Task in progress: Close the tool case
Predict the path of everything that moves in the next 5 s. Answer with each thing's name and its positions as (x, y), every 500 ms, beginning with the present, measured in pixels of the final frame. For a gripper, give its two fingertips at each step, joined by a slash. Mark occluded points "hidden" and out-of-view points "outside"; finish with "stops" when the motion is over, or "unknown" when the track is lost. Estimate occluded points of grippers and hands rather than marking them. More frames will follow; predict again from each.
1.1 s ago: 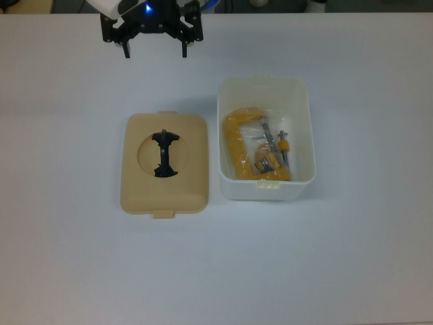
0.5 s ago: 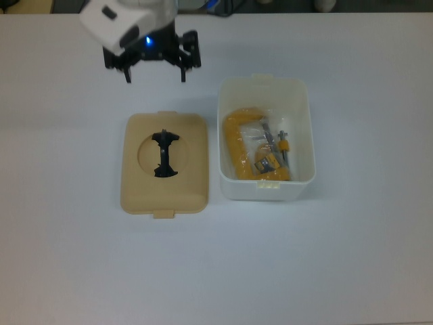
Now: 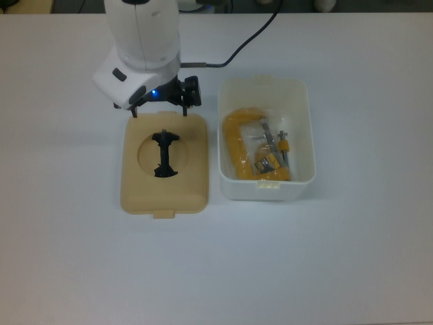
tan case lid with black handle: (164, 164) (164, 164) (164, 164) (165, 164) (161, 160) (140, 137) (148, 111) (187, 111) (225, 112) (250, 117) (262, 121)
gripper: (138, 114)/(184, 113) (145, 138)/(187, 138) (151, 145)/(191, 146) (163, 149)/(181, 149) (162, 148)/(166, 148) (135, 114)/(141, 114) (138, 83)/(144, 84) (182, 85)/(187, 85) (225, 85)/(231, 85) (253, 93)/(258, 93) (260, 99)/(266, 99)

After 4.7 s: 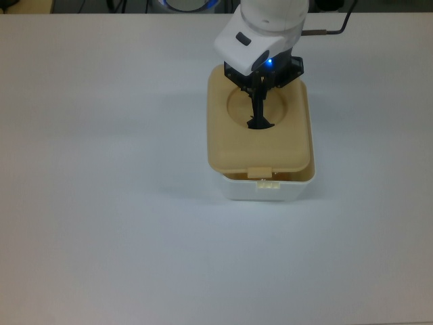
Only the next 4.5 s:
tan case lid with black handle: (258, 120) (265, 123) (266, 124) stops
gripper: (257, 97)/(263, 97) (265, 99)/(270, 99) (269, 104)/(275, 104) (258, 102)/(287, 103) (244, 96)/(293, 99) (230, 63)/(280, 67) (166, 29)/(219, 33) (108, 13)/(161, 20) (93, 11)/(147, 19) (94, 12)/(147, 19)

